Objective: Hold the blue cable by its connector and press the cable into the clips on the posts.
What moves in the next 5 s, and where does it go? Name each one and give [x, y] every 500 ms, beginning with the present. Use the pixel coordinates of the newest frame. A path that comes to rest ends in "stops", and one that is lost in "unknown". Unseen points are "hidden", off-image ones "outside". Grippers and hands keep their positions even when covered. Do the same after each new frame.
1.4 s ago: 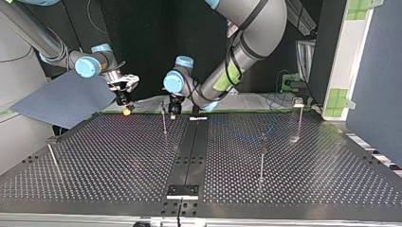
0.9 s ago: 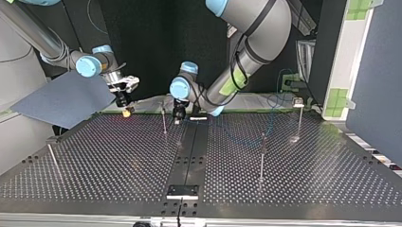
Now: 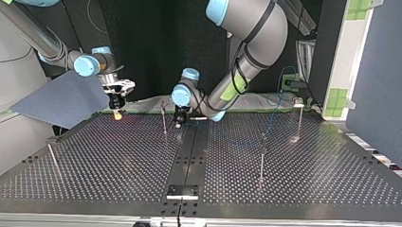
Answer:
robot's left gripper: [178, 127] [182, 123] [181, 115] [168, 110] [159, 98] [159, 100] [162, 101] [167, 99] [167, 100] [167, 101] [165, 95]

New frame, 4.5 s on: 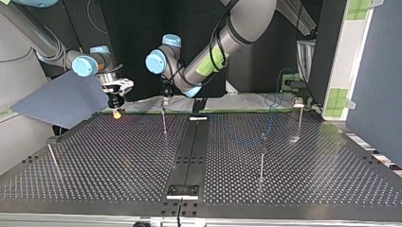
robot's left gripper: [167, 101] [165, 95] [164, 96] [172, 98] [178, 95] [185, 89] [198, 80] [210, 69] [214, 64] stops

